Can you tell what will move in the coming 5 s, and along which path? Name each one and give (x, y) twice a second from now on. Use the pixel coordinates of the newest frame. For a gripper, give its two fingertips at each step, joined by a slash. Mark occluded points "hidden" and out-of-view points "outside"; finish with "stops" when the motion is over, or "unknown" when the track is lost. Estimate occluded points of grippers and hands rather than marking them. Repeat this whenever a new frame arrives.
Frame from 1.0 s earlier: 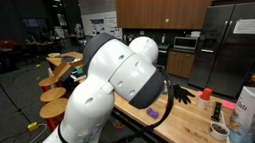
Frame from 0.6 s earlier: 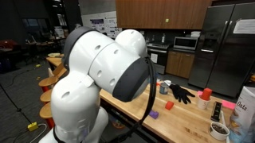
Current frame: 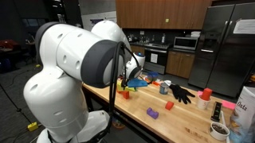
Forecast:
gripper: (134, 89)/(125, 90) (133, 91)/(122, 91) (130, 92)/(120, 91) (128, 88)/(117, 88) (123, 82)/(112, 86) (117, 80)/(107, 85) (114, 82)/(105, 88) (115, 82)/(106, 89) (120, 83)/(110, 89) (122, 87)/(111, 90) (120, 90)/(108, 90)

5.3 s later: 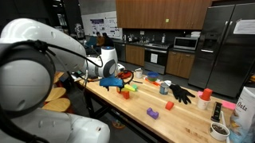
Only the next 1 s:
gripper: (120, 90)/(109, 91) (122, 96)/(112, 93) (119, 99)/(111, 94)

